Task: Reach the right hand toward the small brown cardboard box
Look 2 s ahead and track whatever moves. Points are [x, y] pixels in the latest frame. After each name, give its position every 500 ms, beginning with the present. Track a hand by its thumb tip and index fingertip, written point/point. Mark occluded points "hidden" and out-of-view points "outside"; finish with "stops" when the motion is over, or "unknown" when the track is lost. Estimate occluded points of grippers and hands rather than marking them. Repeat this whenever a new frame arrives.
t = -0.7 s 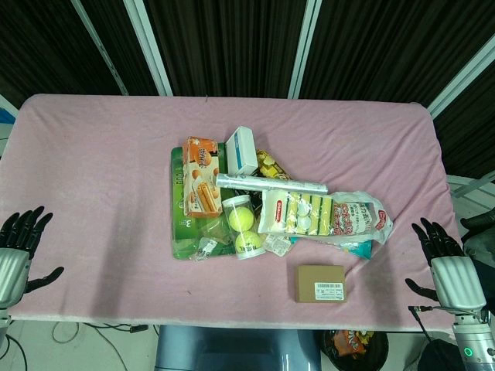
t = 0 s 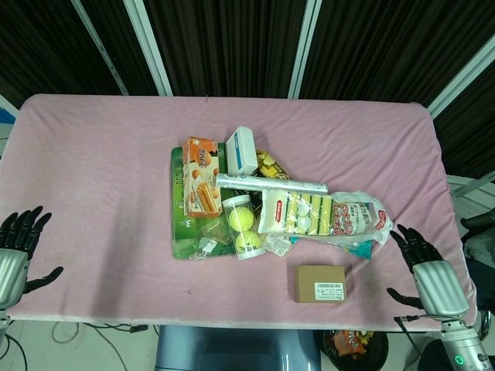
right robot hand: [387, 289]/[391, 231] [343, 317]/[332, 259] [322, 317]/[304, 262] [316, 311]/[297, 262] [310, 311]/[295, 269]

